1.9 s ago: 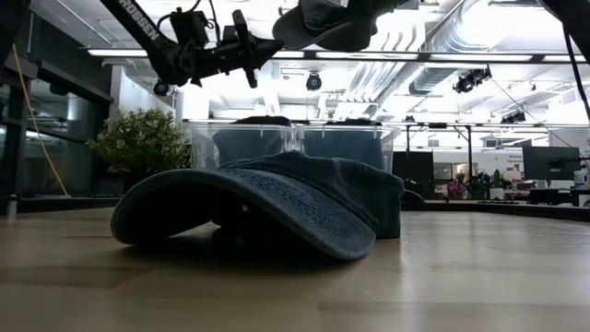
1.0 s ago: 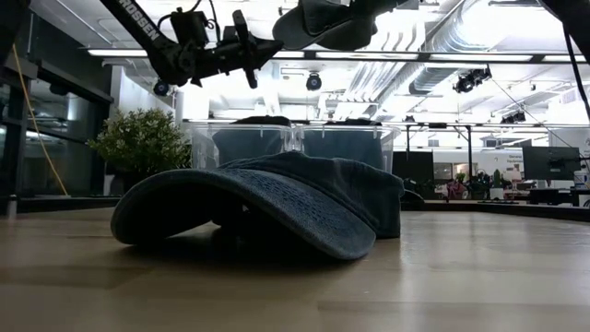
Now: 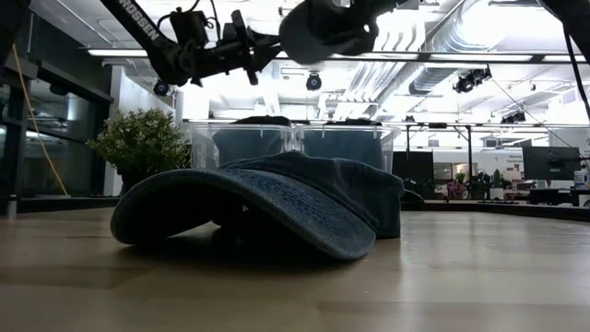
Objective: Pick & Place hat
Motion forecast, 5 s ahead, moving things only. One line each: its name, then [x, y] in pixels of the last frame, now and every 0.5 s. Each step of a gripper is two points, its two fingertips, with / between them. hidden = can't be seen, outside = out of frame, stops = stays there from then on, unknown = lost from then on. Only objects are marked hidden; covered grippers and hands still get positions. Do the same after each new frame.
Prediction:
gray baseball cap: [326, 30] [332, 55] [302, 43] [273, 53] [269, 65] [270, 68] [271, 69] [272, 71] [273, 75] [272, 77] [272, 71]
robot's left gripper: [284, 46]/[283, 38] [257, 13]/outside outside outside [235, 1]/outside [247, 2]/outside [265, 14]/[270, 11] [269, 27]/[277, 31] [270, 26]/[280, 30] [270, 36]/[280, 42] [269, 39]/[269, 39]
robot's right gripper: [335, 27]/[336, 28] [333, 26]/[333, 27] [309, 5]/[310, 7] [277, 20]/[278, 23] [273, 30]/[274, 33] [273, 32]/[274, 34] [274, 33]/[275, 35] [275, 35]/[276, 37] [276, 37]/[277, 39] [270, 27]/[270, 29] [270, 25]/[270, 27]

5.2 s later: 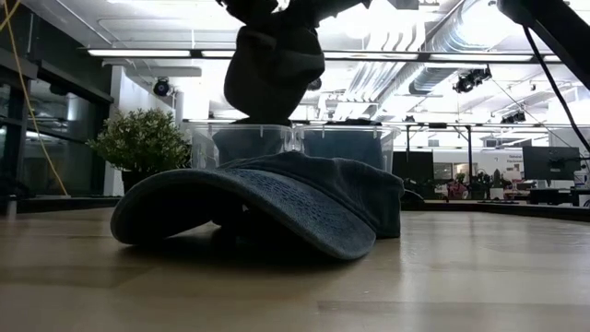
gray baseball cap: [273, 69] [271, 72] [263, 78] [263, 80] [258, 83] [247, 104] [245, 132] [242, 150] stops
robot's left gripper: [266, 35]/[266, 35] [262, 37]/[262, 37] [255, 46]/[255, 46] [256, 48]/[256, 48] [253, 41]/[253, 41] [251, 67]/[251, 67] [235, 98]/[235, 98] [232, 119]/[232, 119] [233, 117]/[241, 118] [229, 94]/[244, 94] [245, 62]/[261, 54]
robot's right gripper: [269, 23]/[270, 25] [273, 8]/[275, 18] outside [335, 6]/[340, 15] [337, 11]/[343, 18] [338, 11]/[343, 19] [337, 11]/[343, 18] [328, 11]/[333, 18] [331, 16]/[336, 23] [337, 22]/[341, 29] [344, 9]/[344, 21]

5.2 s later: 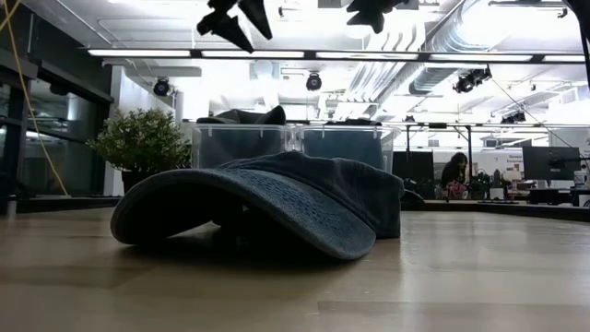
blue denim baseball cap: [260, 204] [260, 204] [260, 204] [260, 204] [260, 204] [260, 204] [260, 204] [262, 204] [265, 204] [254, 196] [210, 172]
robot's left gripper: [251, 53]/[269, 41] [247, 37]/[272, 11] [180, 48]/[195, 27] [89, 67]/[99, 39] [75, 107]/[63, 64] [121, 170]/[66, 189] [169, 138]/[118, 162] [187, 145]/[113, 193] [240, 145]/[210, 215] [260, 182]/[245, 237] [205, 142]/[204, 144]
robot's right gripper: [347, 9]/[346, 21] outside/[348, 13] outside/[339, 7] outside outside/[331, 26] [346, 60]/[340, 78] [375, 71]/[372, 87] [379, 75]/[376, 91] [379, 74]/[376, 91] [380, 75]/[376, 91] [381, 52]/[375, 73]

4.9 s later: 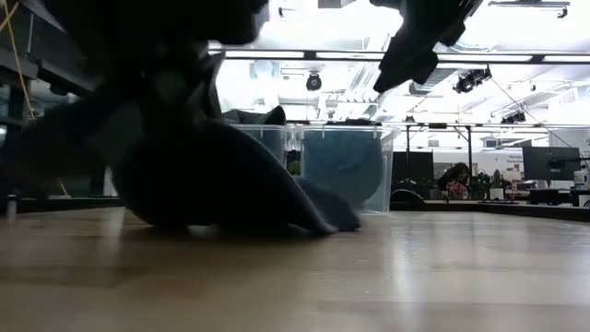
blue denim baseball cap: [229, 182] [254, 97] [303, 19] [332, 6] [339, 13] [337, 14] [335, 16] [334, 16] [340, 14] [348, 11] [346, 12]
robot's left gripper: [211, 167]/[211, 169] [238, 38]/[238, 39] outside outside outside outside [300, 1]/[301, 0] outside outside outside outside
robot's right gripper: [384, 68]/[378, 87] outside outside outside/[385, 11] [376, 14]/[377, 33] [365, 27]/[366, 45] [354, 27]/[354, 44] [351, 13]/[347, 32] [346, 10]/[345, 27] [351, 28]/[353, 39] [352, 32]/[353, 35]

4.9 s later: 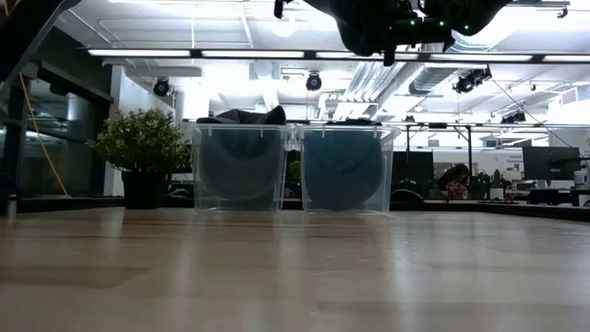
blue denim baseball cap: [347, 12] [345, 15] [344, 27] [351, 43] [350, 41] [342, 55] [350, 71] stops
robot's left gripper: outside outside outside [280, 12]/outside [240, 34]/[248, 28] [233, 39]/[239, 36] [231, 41]/[238, 37] [235, 39]/[241, 33] [268, 31]/[268, 21] [301, 48]/[302, 47] [317, 68]/[320, 71]
robot's right gripper: [352, 31]/[353, 37] [352, 30]/[352, 30] [352, 32]/[352, 32] [353, 47]/[353, 47] [356, 35]/[356, 35] [345, 50]/[345, 50] [347, 55]/[347, 55] stops

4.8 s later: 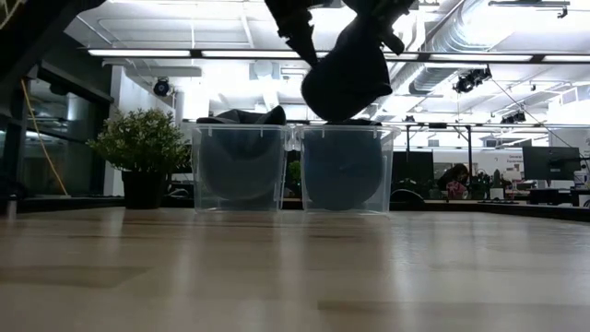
blue denim baseball cap: [348, 72] [350, 66] [353, 60] [353, 54] [355, 54] [354, 54] [351, 58] [347, 63] [343, 68] [343, 68] [349, 72]
robot's left gripper: [313, 65]/[315, 67] [319, 67]/[322, 70] [316, 67]/[318, 70] [318, 67]/[318, 67] [317, 69]/[317, 69] [317, 71]/[317, 71] [316, 74]/[316, 74] [307, 77]/[308, 77] [312, 83]/[312, 83] [313, 82]/[314, 82] [322, 92]/[322, 92]
robot's right gripper: [347, 56]/[347, 56] [347, 56]/[347, 56] [349, 47]/[349, 47] [351, 40]/[351, 40] [355, 26]/[360, 34] [362, 19]/[369, 30] [368, 18]/[375, 30] [372, 31]/[379, 43] [371, 23]/[377, 34] [363, 17]/[368, 29] [360, 23]/[362, 33]

